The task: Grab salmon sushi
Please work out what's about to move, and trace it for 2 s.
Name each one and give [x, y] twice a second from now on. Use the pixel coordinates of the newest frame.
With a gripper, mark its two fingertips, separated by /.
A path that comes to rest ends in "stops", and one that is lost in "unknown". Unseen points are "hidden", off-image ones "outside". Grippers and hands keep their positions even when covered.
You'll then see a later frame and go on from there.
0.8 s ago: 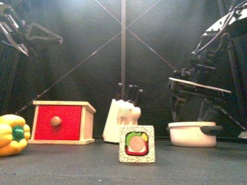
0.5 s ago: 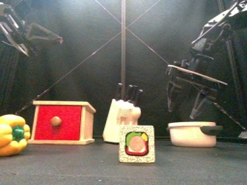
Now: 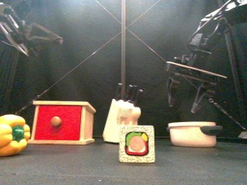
right gripper: [171, 107]/[193, 113] [173, 119]/[195, 124] [175, 131]/[198, 134] [176, 136]/[198, 139] [175, 137]/[197, 140]

